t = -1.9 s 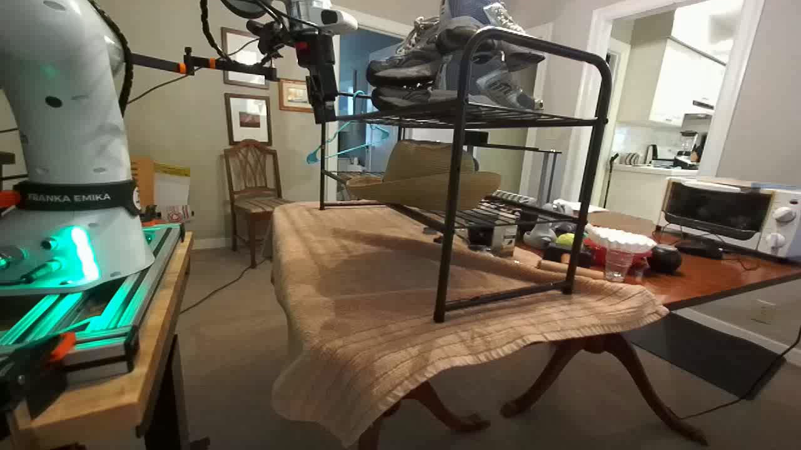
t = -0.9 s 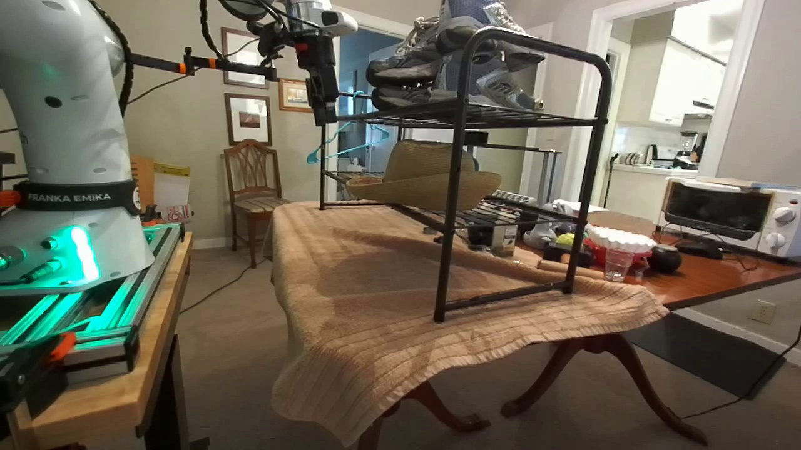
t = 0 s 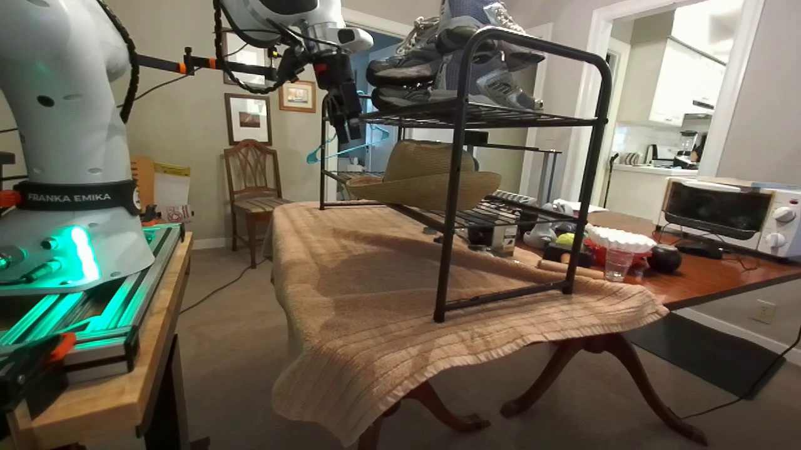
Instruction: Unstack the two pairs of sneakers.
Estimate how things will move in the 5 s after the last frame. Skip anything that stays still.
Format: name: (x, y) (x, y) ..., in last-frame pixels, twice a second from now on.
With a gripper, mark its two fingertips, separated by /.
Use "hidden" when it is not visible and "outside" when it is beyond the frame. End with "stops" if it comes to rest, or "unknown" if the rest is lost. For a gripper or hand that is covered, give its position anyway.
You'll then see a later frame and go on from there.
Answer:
gripper: (357, 139)/(345, 143) (351, 152)/(342, 159) (354, 157)/(345, 164) (358, 157)/(348, 163) (353, 147)/(342, 155) (346, 132)/(337, 143) (344, 116)/(336, 130) (343, 101)/(335, 119) (349, 85)/(342, 104) (359, 65)/(354, 86) (377, 40)/(371, 64)

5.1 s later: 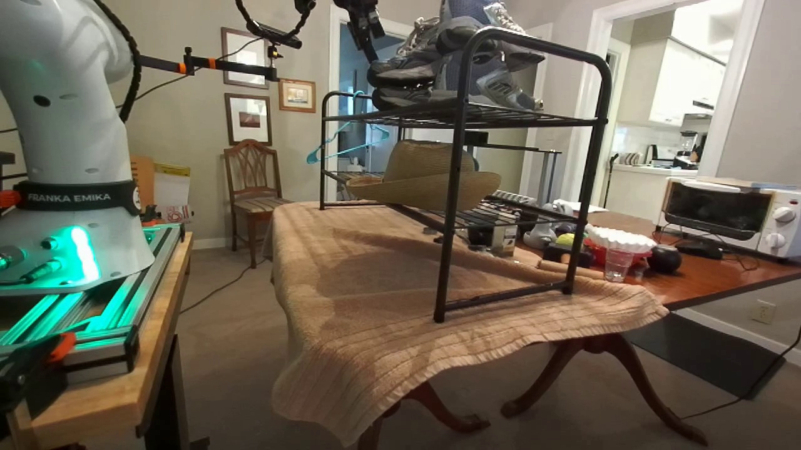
dark gray sneaker: (411, 61) (411, 61) (411, 61) (412, 62) (414, 64) (411, 64) (400, 65) (384, 66) (380, 80) (381, 94) (382, 95)
gripper: (381, 38)/(375, 62) (409, 39)/(398, 63) (421, 39)/(411, 64) (426, 50)/(415, 73) (427, 59)/(422, 70) (419, 54)/(419, 54) (413, 51)/(413, 51) (401, 57)/(401, 57) (395, 65)/(395, 66) (397, 77)/(394, 81) (400, 65)/(392, 76)

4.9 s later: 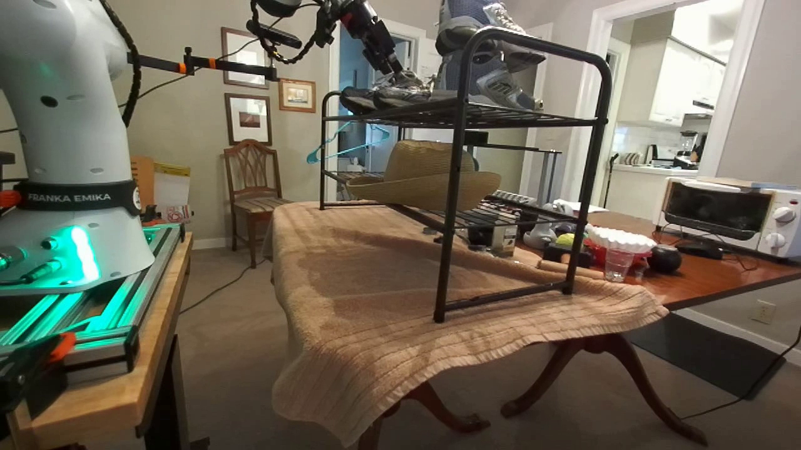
gripper: (399, 71)/(393, 80) (403, 51)/(393, 64) (415, 26)/(407, 42) outside/(424, 18) outside/(434, 6) outside/(434, 5) outside outside outside/(459, 5) outside/(460, 8) outside/(461, 19)

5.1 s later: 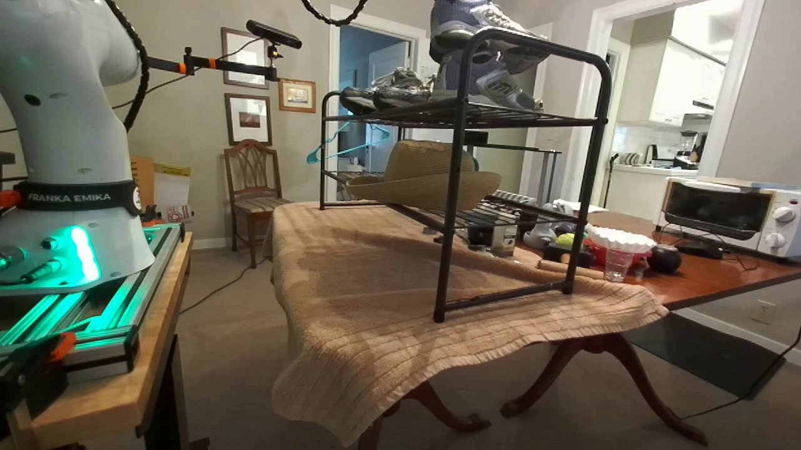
blue and gray sneaker: (484, 34) (484, 34) (497, 22) (510, 9) (517, 3) (524, 7) (527, 19) (524, 40) (522, 61) (523, 67) (524, 70)
gripper: outside/(461, 21) (461, 16)/(466, 29) (471, 15)/(473, 19) (482, 6)/(483, 8) outside outside outside/(514, 3) (519, 20)/(516, 25) (517, 42)/(514, 46) (518, 54)/(515, 57) (520, 53)/(517, 57)

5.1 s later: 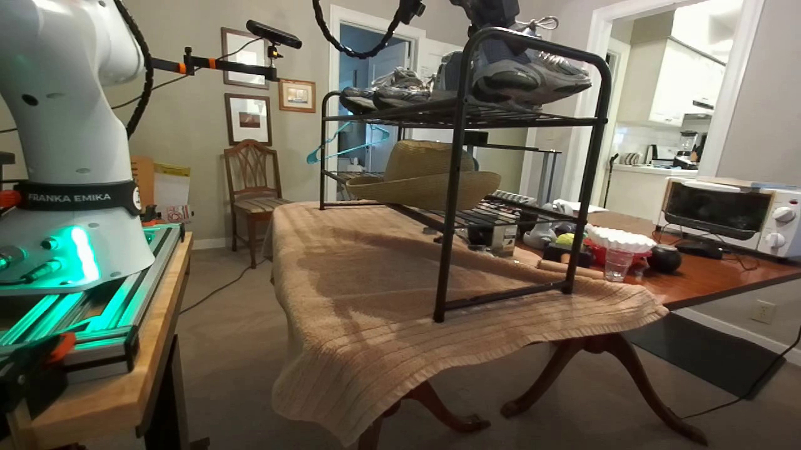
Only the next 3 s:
gripper: (521, 53)/(518, 57) (523, 56)/(516, 65) (530, 16)/(510, 46) outside/(489, 23) outside/(465, 11) outside/(451, 13) outside/(446, 12)

